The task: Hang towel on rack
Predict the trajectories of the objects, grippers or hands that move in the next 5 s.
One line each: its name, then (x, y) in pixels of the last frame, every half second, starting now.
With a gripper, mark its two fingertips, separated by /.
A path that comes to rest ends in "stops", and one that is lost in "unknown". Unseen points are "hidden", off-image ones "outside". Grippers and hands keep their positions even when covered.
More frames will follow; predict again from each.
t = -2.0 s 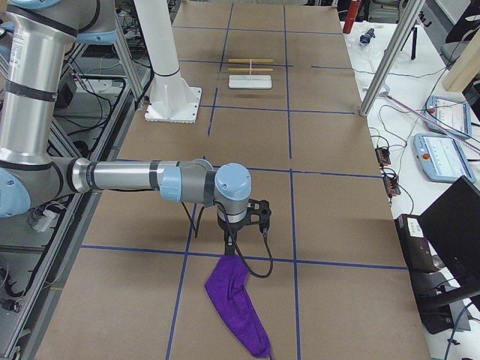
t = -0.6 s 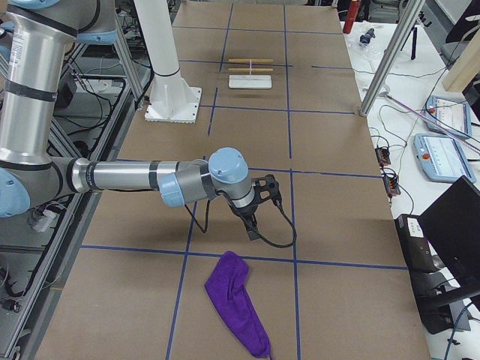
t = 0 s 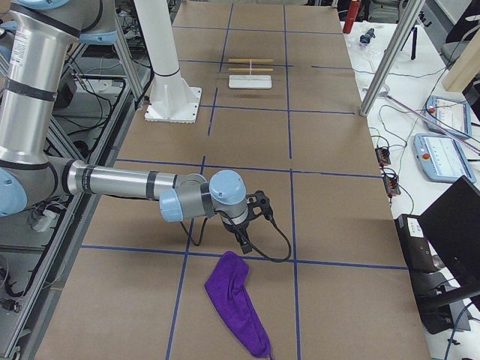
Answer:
purple towel: (236, 304) (236, 304) (236, 304) (239, 300) (241, 297) (249, 260) (264, 186) (271, 142) (275, 109) (275, 101) (276, 93)
robot's left gripper: outside outside outside outside outside outside outside/(281, 5) (287, 20)/(285, 19) (282, 40)/(287, 38) (284, 53)/(292, 52) (278, 62)/(288, 63)
robot's right gripper: (236, 224)/(245, 248) (228, 250)/(240, 272) (235, 258)/(247, 277) (235, 263)/(244, 276) (243, 265)/(244, 265) (259, 228)/(260, 229) (276, 159)/(276, 160) (282, 108)/(282, 109) (282, 83)/(282, 83) (284, 67)/(285, 67) (285, 60)/(286, 60)

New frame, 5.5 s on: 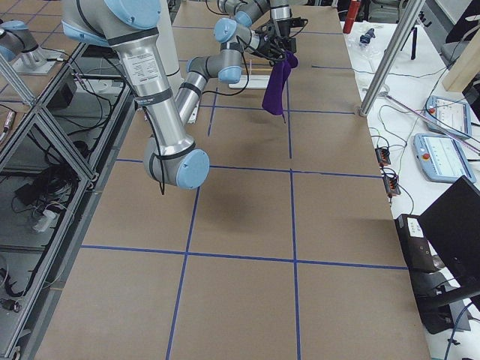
purple towel: (277, 85) (277, 81) (276, 81) (276, 81) (275, 82) (270, 77) (266, 72) (261, 66) (261, 69) (262, 72) (262, 73)
robot's left gripper: (277, 65)/(289, 65) (276, 67)/(288, 68) (276, 70)/(283, 71) (279, 70)/(279, 70) (280, 67)/(280, 67) (273, 58)/(273, 58) (265, 53)/(265, 53) (262, 52)/(262, 52) (261, 52)/(261, 52) (265, 49)/(261, 52) (270, 34)/(265, 40)
robot's right gripper: (284, 57)/(284, 57) (283, 54)/(283, 55) (283, 53)/(283, 54) (282, 54)/(283, 54) (269, 62)/(272, 76) (268, 88)/(272, 106) (268, 120)/(276, 134) (267, 141)/(278, 155) (266, 145)/(277, 160) (263, 159)/(271, 176) (255, 192)/(259, 212)

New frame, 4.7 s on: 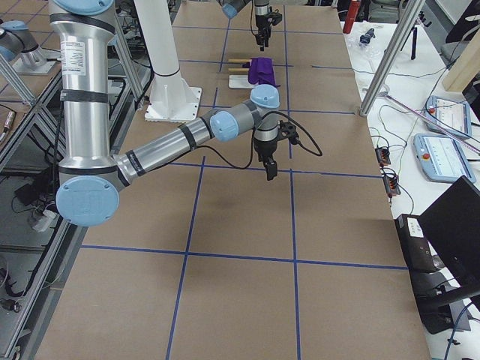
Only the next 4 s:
robot's left gripper: (267, 45)/(263, 50) (270, 26)/(266, 32) (270, 6)/(265, 12) outside/(258, 4) outside/(258, 1) stops
robot's right gripper: (258, 169)/(265, 186) (254, 205)/(258, 227) (243, 228)/(242, 255) stops

